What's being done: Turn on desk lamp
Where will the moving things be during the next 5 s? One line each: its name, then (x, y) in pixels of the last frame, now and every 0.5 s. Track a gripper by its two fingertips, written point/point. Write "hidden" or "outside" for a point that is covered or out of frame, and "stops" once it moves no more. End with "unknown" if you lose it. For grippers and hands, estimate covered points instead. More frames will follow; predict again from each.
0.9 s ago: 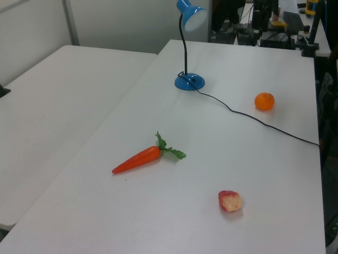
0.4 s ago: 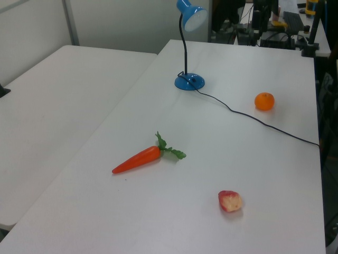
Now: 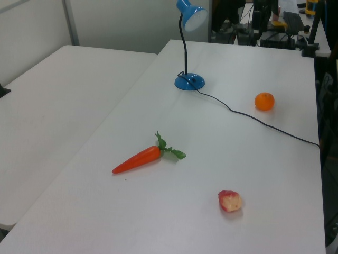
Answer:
gripper: (264, 32)/(257, 39) (261, 38)/(258, 40) (251, 37)/(250, 37) (235, 41)/(235, 41) (219, 54)/(219, 54) (206, 70)/(206, 70) (202, 68)/(202, 68) (201, 67)/(201, 67) (199, 71)/(199, 71) (197, 74)/(196, 74) (195, 77)/(194, 77)

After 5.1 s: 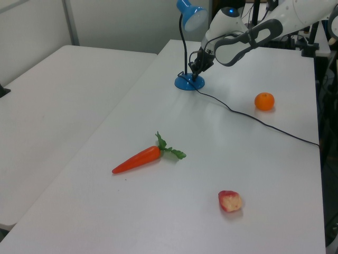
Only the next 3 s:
gripper: (194, 77)/(194, 77) (194, 77)/(194, 77) (193, 78)/(193, 78) (193, 77)/(193, 77) (195, 69)/(195, 69) (209, 71)/(209, 71) (235, 61)/(231, 64)

